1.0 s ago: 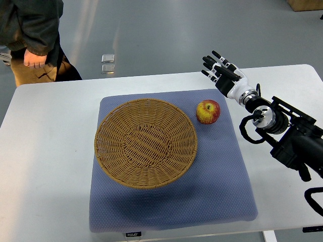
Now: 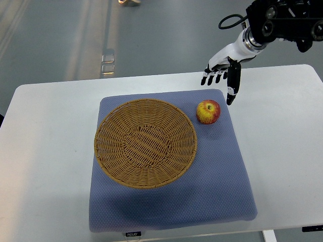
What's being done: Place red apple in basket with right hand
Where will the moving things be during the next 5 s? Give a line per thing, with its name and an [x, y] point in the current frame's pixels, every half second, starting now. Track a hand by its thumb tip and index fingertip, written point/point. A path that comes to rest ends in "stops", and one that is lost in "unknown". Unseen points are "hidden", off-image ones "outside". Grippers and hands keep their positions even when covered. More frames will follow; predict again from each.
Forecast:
red-yellow apple: [208, 112] [208, 112] [208, 112] [208, 112] [208, 108] [208, 71] [150, 92] [140, 113] [148, 129] [152, 139] [149, 140]
black and white robot hand: [229, 104]/[202, 84] [218, 105]/[198, 82] [213, 117]/[196, 93] [212, 123]/[197, 101] [211, 119]/[200, 99] [215, 83]/[197, 62] [158, 104]/[136, 84] [148, 125]/[127, 105] [155, 141]/[136, 122] [158, 150]/[141, 131] [156, 148]/[134, 126]

